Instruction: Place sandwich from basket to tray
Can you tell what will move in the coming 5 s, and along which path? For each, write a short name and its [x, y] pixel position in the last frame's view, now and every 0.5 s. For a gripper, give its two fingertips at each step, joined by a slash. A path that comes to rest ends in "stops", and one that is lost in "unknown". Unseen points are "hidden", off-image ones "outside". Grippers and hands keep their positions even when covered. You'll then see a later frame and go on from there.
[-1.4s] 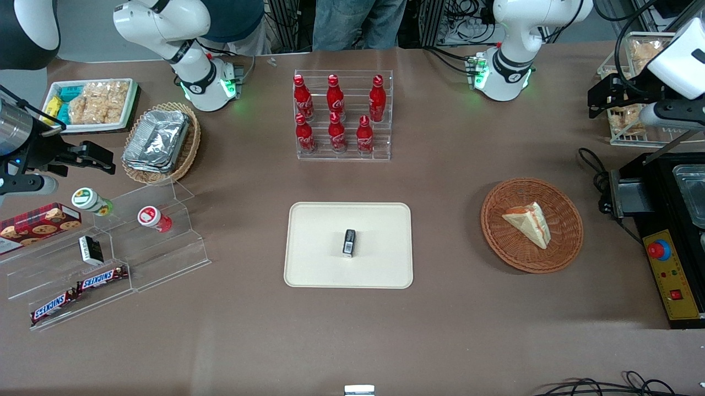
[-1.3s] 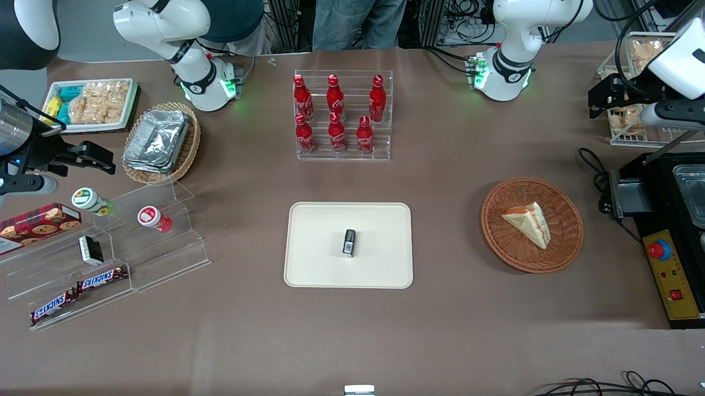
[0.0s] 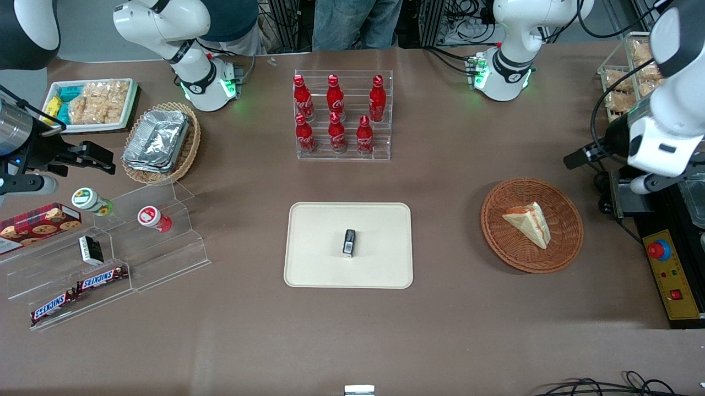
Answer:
triangular wrapped sandwich: [530, 223] [530, 223] [530, 223] [530, 223] [530, 223] [530, 223] [530, 223] [537, 220] [535, 216] [499, 213] [451, 224]
gripper: [570, 172]/[606, 155] [556, 198]/[584, 178] [540, 220]/[561, 199] [529, 231]/[548, 210] [531, 232]/[548, 210] [528, 229]/[545, 207] [525, 230]/[536, 215] [530, 229]/[536, 221] [540, 213]/[545, 209] [494, 210]/[501, 207] [440, 215]/[448, 214]

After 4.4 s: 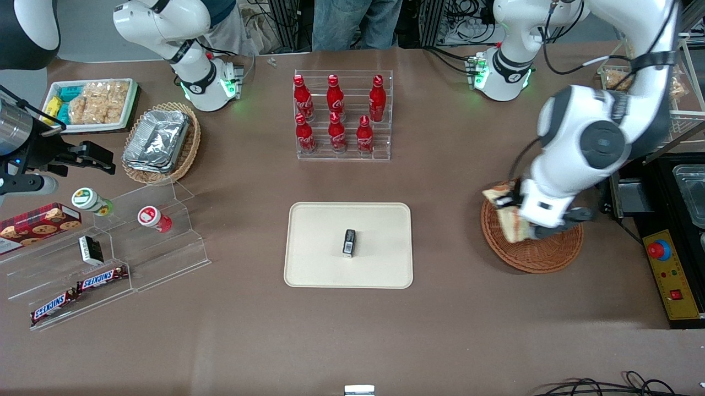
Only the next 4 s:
triangular wrapped sandwich: [508, 211] [454, 223] [432, 230] [410, 237] [394, 243] stops
gripper: [505, 210]/[512, 207] [447, 216]/[454, 214] [406, 218]/[413, 218] [393, 230]/[400, 230] [392, 236]/[398, 236] [390, 237]/[396, 237] [386, 240]/[401, 240] [392, 243]/[426, 240] [457, 222]/[496, 216]

